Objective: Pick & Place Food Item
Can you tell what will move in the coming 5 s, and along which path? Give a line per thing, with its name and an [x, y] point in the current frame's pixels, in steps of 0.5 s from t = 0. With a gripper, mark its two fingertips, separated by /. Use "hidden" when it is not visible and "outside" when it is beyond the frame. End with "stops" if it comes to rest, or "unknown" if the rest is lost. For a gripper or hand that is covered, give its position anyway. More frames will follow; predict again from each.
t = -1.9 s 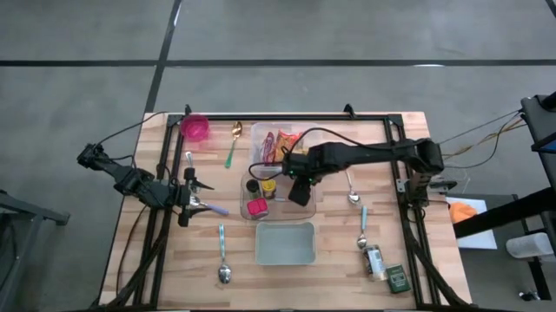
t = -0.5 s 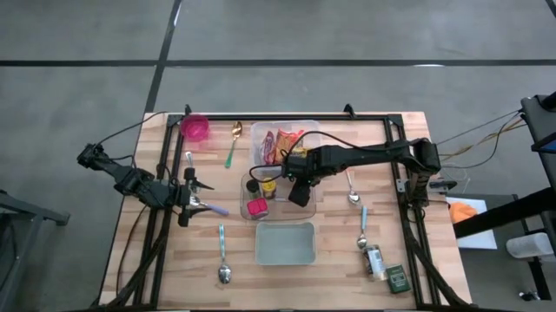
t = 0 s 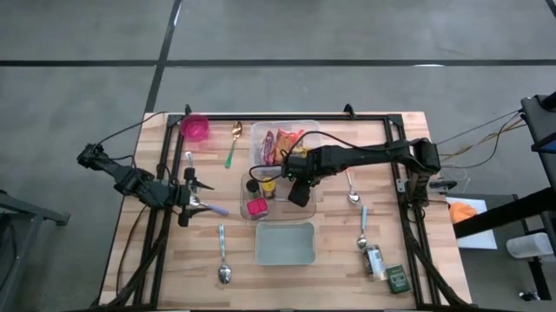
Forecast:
robot's right gripper: [297, 188]/[302, 178] [298, 189]/[303, 179] [296, 190]/[302, 179] [296, 193]/[303, 177] [297, 188]/[304, 171] [320, 209]/[327, 191] [345, 237]/[358, 222] [357, 246]/[374, 238] [358, 250]/[377, 246] [361, 252]/[380, 249] [360, 254]/[378, 251]

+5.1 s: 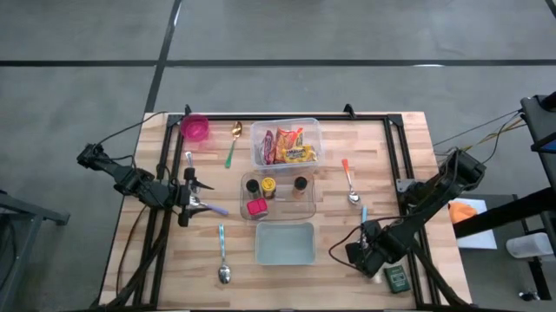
silver and blue can: [374, 265] [374, 267] [372, 270] [373, 270] [373, 270] [372, 267] [369, 261] [356, 249] [347, 227] [339, 206] [338, 207]
robot's right gripper: [360, 254]/[378, 251] [359, 256]/[377, 253] [360, 260]/[377, 256] [361, 260]/[377, 256] [361, 259]/[377, 256] [362, 259]/[377, 256] [356, 252]/[370, 248] [346, 237]/[359, 233] [333, 217]/[346, 211] [326, 198]/[338, 193] [326, 199]/[340, 193]

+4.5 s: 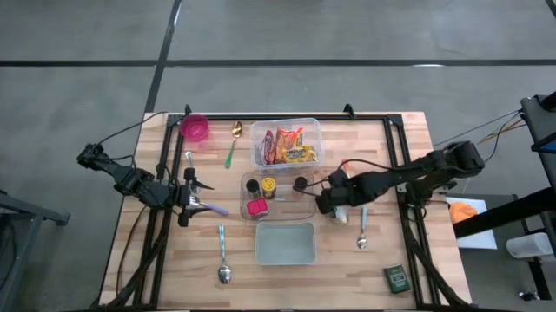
robot's right gripper: [326, 198]/[338, 193] [326, 199]/[340, 193] [325, 199]/[341, 192] [325, 195]/[343, 186] [330, 209]/[347, 198] [330, 221]/[347, 210] [329, 223]/[348, 214] [330, 225]/[350, 217] [332, 226]/[353, 217] stops

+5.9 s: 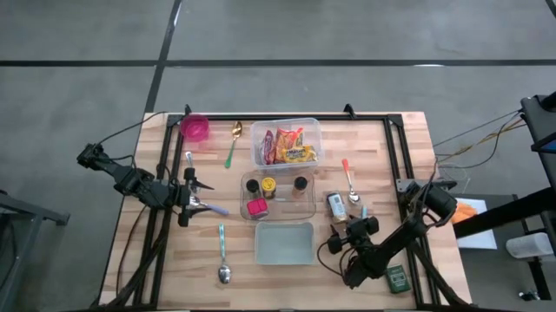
robot's right gripper: [331, 224]/[349, 215] [331, 224]/[349, 216] [333, 223]/[347, 216] [334, 222]/[346, 217] [333, 225]/[344, 219] [335, 214]/[346, 206] [326, 204]/[339, 192] [326, 205]/[338, 191] [324, 202]/[336, 189] [324, 209]/[334, 195] [332, 220]/[337, 203]

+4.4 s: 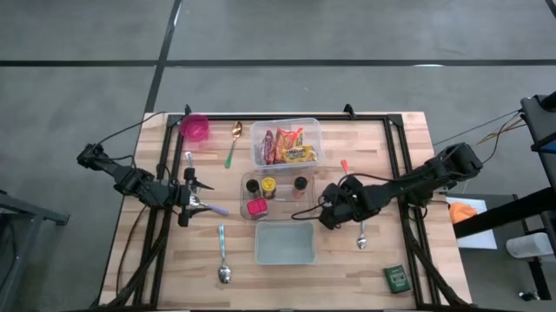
robot's right gripper: [324, 207]/[334, 193] [329, 219]/[337, 202] [337, 222]/[340, 204] [327, 217]/[332, 197] [330, 220]/[342, 203] [337, 225]/[350, 210] [335, 228]/[350, 213] [339, 226]/[357, 213] [340, 221]/[359, 210] [339, 219]/[358, 208] [337, 218]/[355, 207]

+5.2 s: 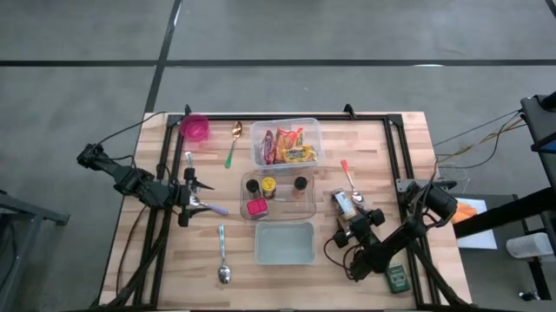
silver and blue can: [343, 205] [342, 206] [341, 206] [341, 206] [341, 205] [341, 205] [342, 205] [343, 205] [342, 203] [336, 201] [324, 202]
robot's right gripper: [337, 217]/[355, 207] [337, 218]/[356, 208] [337, 219]/[355, 209] [336, 219]/[354, 209] [340, 217]/[352, 210] [340, 217]/[352, 211] [340, 217]/[352, 211] [341, 218]/[353, 211] [343, 218]/[355, 210] [344, 214]/[354, 204] [330, 213]/[340, 203]

